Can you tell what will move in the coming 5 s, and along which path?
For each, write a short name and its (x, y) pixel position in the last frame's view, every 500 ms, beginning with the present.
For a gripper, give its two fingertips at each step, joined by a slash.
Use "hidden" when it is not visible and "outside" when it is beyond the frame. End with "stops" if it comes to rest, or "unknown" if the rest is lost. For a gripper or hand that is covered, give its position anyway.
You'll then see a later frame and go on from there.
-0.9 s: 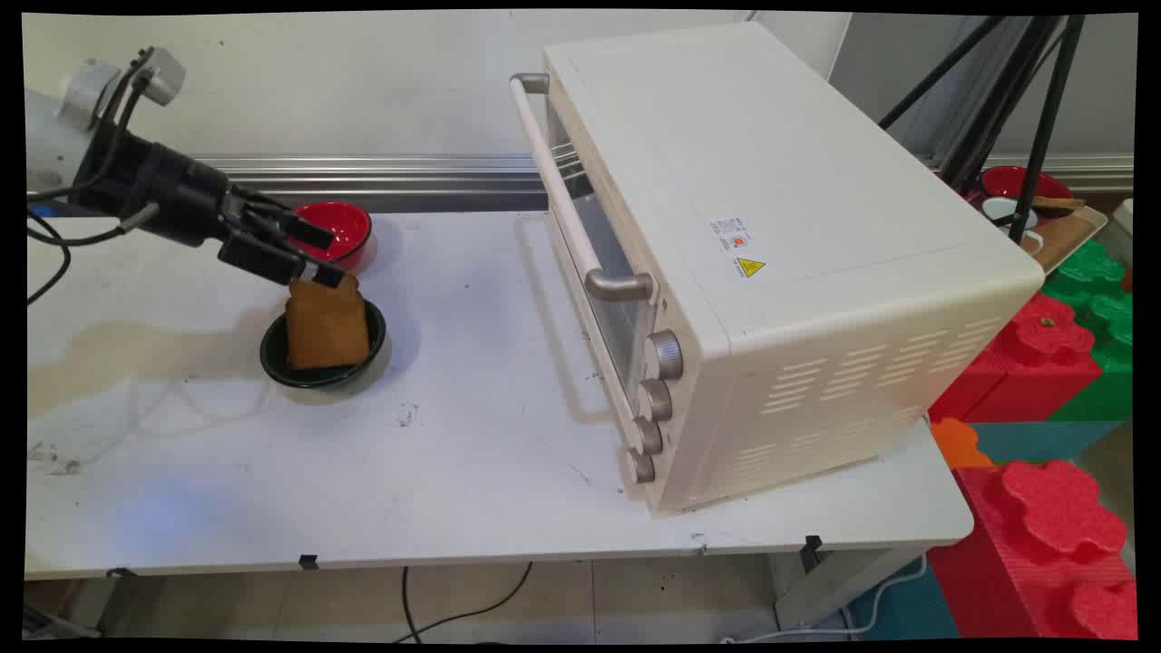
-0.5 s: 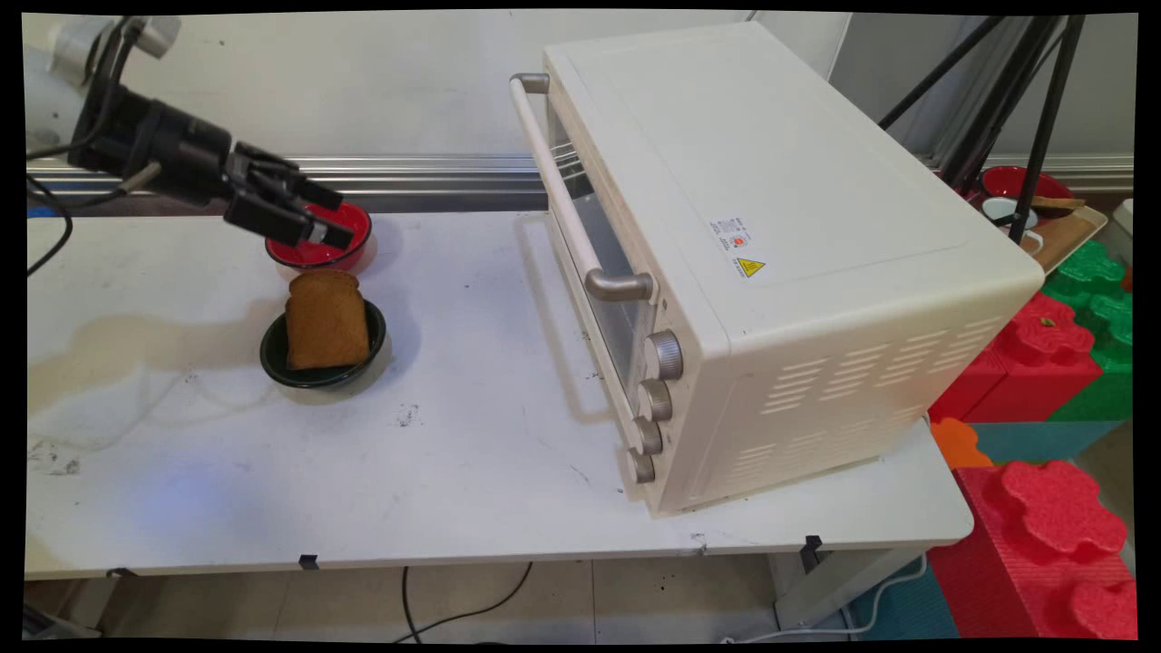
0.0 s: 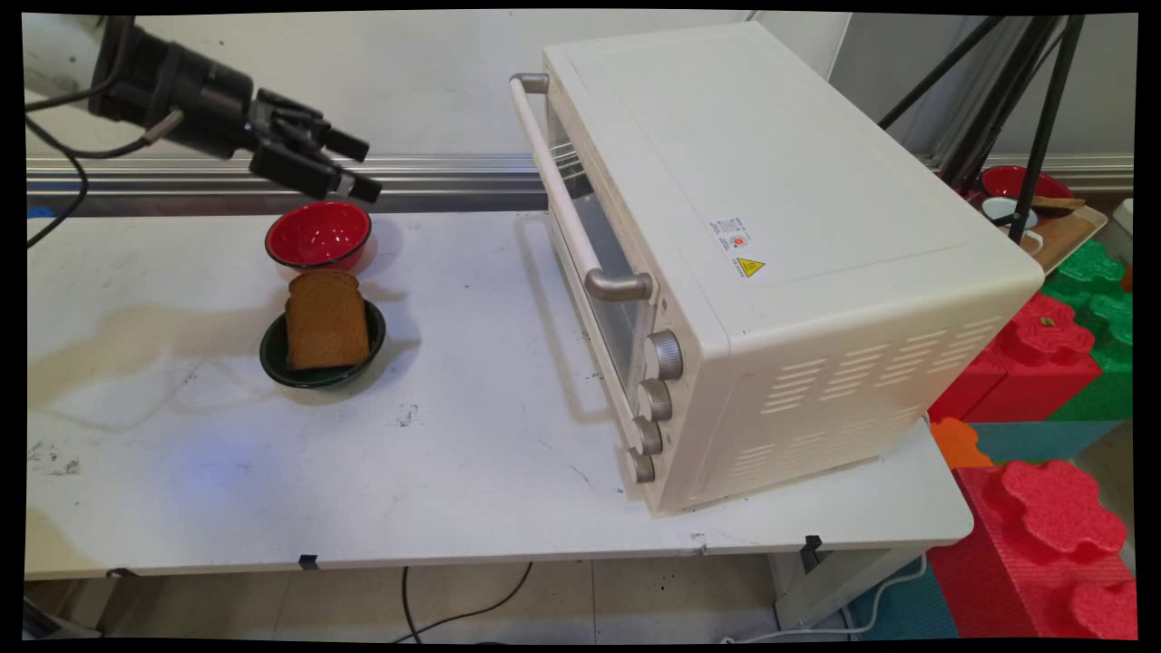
toaster oven door with handle: (590, 243) (590, 243) (590, 243) (590, 243) (590, 243) (590, 243) (590, 243) (590, 243) (573, 247) (550, 255) (523, 270)
black robot gripper: (379, 192)/(368, 151) (423, 157)/(409, 113) (468, 132)/(450, 89) (513, 134)/(494, 90) (546, 142)/(532, 106) (561, 146)/(561, 131) (573, 158)/(579, 149) (583, 178)/(589, 169) (561, 198)/(565, 188) (527, 224)/(529, 214) (484, 266)/(486, 254)

